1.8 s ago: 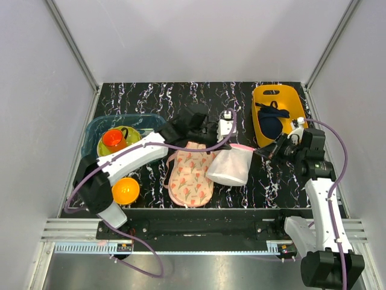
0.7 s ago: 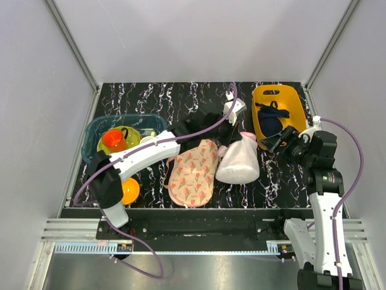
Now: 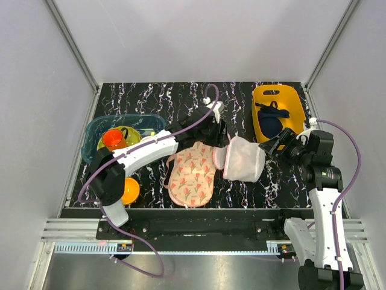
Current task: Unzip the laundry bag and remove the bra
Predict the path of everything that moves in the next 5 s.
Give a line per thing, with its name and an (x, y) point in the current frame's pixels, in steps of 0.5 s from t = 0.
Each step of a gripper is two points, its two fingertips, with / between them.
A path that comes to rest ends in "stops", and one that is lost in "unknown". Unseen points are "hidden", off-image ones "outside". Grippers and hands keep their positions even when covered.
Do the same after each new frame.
white mesh laundry bag with pink trim: (241, 159) (243, 161) (247, 152) (239, 155) (236, 158) (235, 158) (235, 156) (234, 147) (234, 146) (234, 148) (234, 150)
dark blue lace bra: hidden hidden (253, 159) (249, 164) (249, 169) (248, 172) (249, 167) (277, 149) (277, 123) (281, 122) (283, 124)
robot's left gripper: (218, 140)/(228, 142) (217, 151)/(218, 151) (222, 133)/(222, 133) (226, 138)/(226, 138) (218, 144)/(218, 144) (218, 143)/(218, 143) (218, 141)/(218, 141) (214, 131)/(214, 131) (214, 133)/(214, 133) (214, 134)/(214, 134) (213, 136)/(213, 136)
robot's right gripper: (261, 145)/(272, 153) (260, 145)/(270, 153) (258, 145)/(268, 151) (257, 144)/(265, 149) (257, 153)/(264, 159) (248, 164)/(258, 172) (250, 166)/(250, 166) (274, 128)/(274, 128) (284, 96)/(284, 96) (282, 95)/(294, 104) (266, 123)/(274, 128)

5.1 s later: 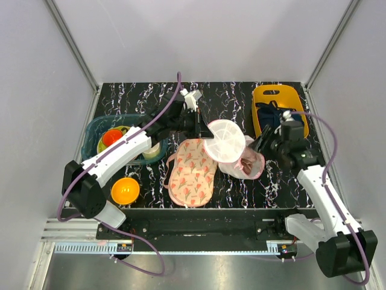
white mesh laundry bag with pink trim: (233, 150) (232, 150) (231, 149) (237, 149) (237, 153) (233, 152) (232, 153) (232, 155) (232, 157) (230, 157) (227, 158)
pink satin bra: (246, 163) (245, 163) (245, 161) (250, 156) (252, 160) (253, 152) (271, 118) (282, 98) (277, 114) (271, 111) (271, 111)
robot's left gripper: (213, 136)/(213, 136) (213, 136)/(213, 136) (213, 136)/(213, 136) (213, 135)/(213, 135) (212, 133)/(212, 133) (212, 133)/(212, 133) (211, 137)/(211, 137) (210, 140)/(210, 140) (210, 142)/(210, 142) (210, 142)/(210, 142) (204, 140)/(207, 139)
robot's right gripper: (250, 146)/(258, 150) (243, 155)/(254, 162) (247, 154)/(247, 154) (259, 135)/(259, 135) (254, 143)/(254, 143) (257, 131)/(257, 131) (278, 84)/(278, 84) (300, 51)/(300, 51) (268, 91)/(277, 99) (280, 83)/(291, 93) (273, 131)/(289, 143)

